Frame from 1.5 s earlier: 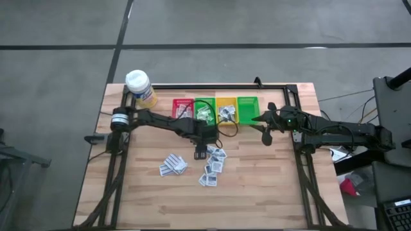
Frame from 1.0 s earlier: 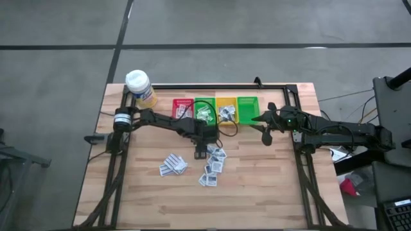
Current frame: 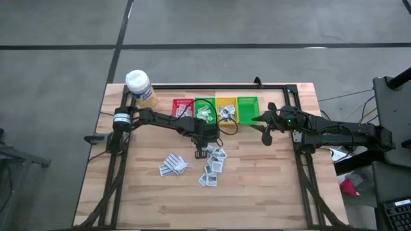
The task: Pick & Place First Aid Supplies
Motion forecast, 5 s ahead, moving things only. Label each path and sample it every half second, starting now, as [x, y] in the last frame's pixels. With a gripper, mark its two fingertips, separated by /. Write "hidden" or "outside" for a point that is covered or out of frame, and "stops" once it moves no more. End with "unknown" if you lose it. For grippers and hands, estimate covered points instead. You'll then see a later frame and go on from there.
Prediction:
small white wipe packet: hidden hidden hidden [234, 97] [231, 106] [230, 109] [230, 109] [230, 109] hidden [230, 109] [230, 109]
robot's left gripper: [206, 145]/[206, 145] [214, 132]/[214, 132] [231, 103]/[231, 103] [236, 93]/[236, 93] [232, 103]/[232, 103] [228, 109]/[228, 109] [228, 107]/[230, 110] [220, 108]/[224, 115] [202, 130]/[208, 135] [200, 141]/[207, 146] [197, 142]/[204, 147]

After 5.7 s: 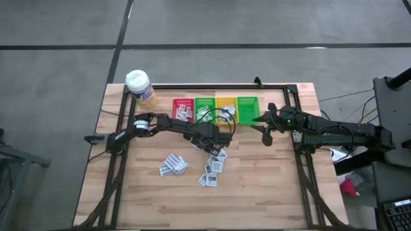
small white wipe packet: [197, 144] [198, 144] hidden [223, 115] [238, 117] hidden hidden [229, 106] hidden [225, 116] [225, 116]
robot's left gripper: [198, 143]/[204, 147] [200, 145]/[202, 146] [203, 146]/[203, 146] [214, 127]/[214, 127] [236, 118]/[236, 118] [240, 124]/[240, 124] [227, 110]/[227, 110] [224, 100]/[224, 100] [229, 100]/[229, 100] [225, 112]/[225, 112] [226, 113]/[226, 113]

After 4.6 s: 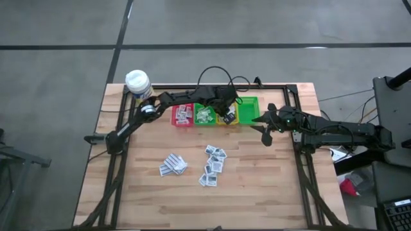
robot's left gripper: [225, 112]/[225, 112] [226, 112]/[227, 113] [222, 107]/[227, 114] [215, 128]/[219, 136] [206, 139]/[206, 149] [211, 143]/[210, 152] [209, 146]/[208, 155] [209, 148]/[208, 156] [210, 151]/[209, 154] [209, 153]/[209, 153] [208, 142]/[208, 142]

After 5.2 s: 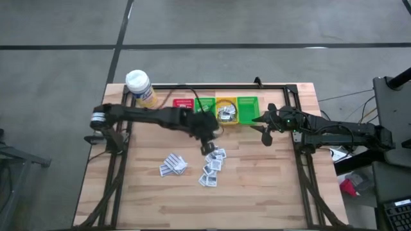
small white wipe packet: hidden [236, 130] [237, 128] hidden hidden hidden hidden hidden hidden [224, 110] [224, 110]
robot's left gripper: [214, 137]/[214, 137] [231, 134]/[231, 134] [233, 124]/[233, 124] [228, 112]/[228, 112] [229, 109]/[229, 109] [226, 111]/[226, 111] [223, 114]/[223, 114] [222, 108]/[224, 113] [216, 114]/[220, 120] [204, 140]/[207, 146] [187, 144]/[190, 150]
robot's right gripper: [250, 127]/[251, 121] [250, 126]/[251, 121] [250, 126]/[251, 121] [250, 127]/[251, 121] [250, 127]/[251, 121] [250, 127]/[251, 121] [250, 127]/[251, 121] [250, 127]/[251, 121] [250, 136]/[250, 130] [249, 149]/[248, 143] [229, 148]/[227, 142]

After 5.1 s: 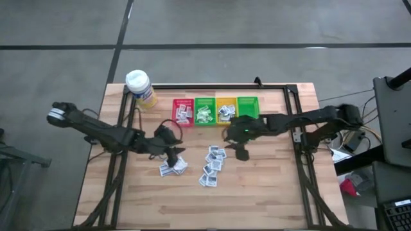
robot's left gripper: [183, 143]/[186, 149] [171, 139]/[173, 146] [166, 134]/[167, 141] stops
robot's right gripper: [225, 147]/[224, 142] [215, 150]/[216, 145] [216, 149]/[218, 145] [218, 151]/[221, 147] [214, 149]/[218, 145] [213, 150]/[216, 147] [213, 148]/[217, 144] [216, 149]/[220, 146] [215, 150]/[218, 146] stops

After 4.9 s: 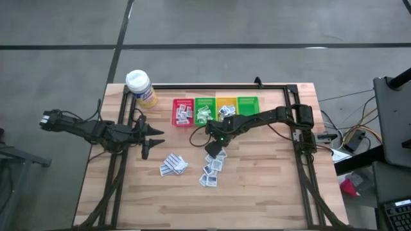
small white wipe packet: hidden hidden hidden hidden hidden hidden hidden [227, 100] [226, 104] [225, 108] [224, 110]
robot's right gripper: [214, 150]/[217, 147] [214, 149]/[216, 148] [214, 148]/[214, 148] [214, 146]/[214, 146] [214, 139]/[214, 139] [215, 131]/[215, 130] [226, 109]/[226, 109] [233, 95]/[233, 95] [235, 92]/[235, 92] [233, 102]/[233, 102] [230, 109]/[230, 109]

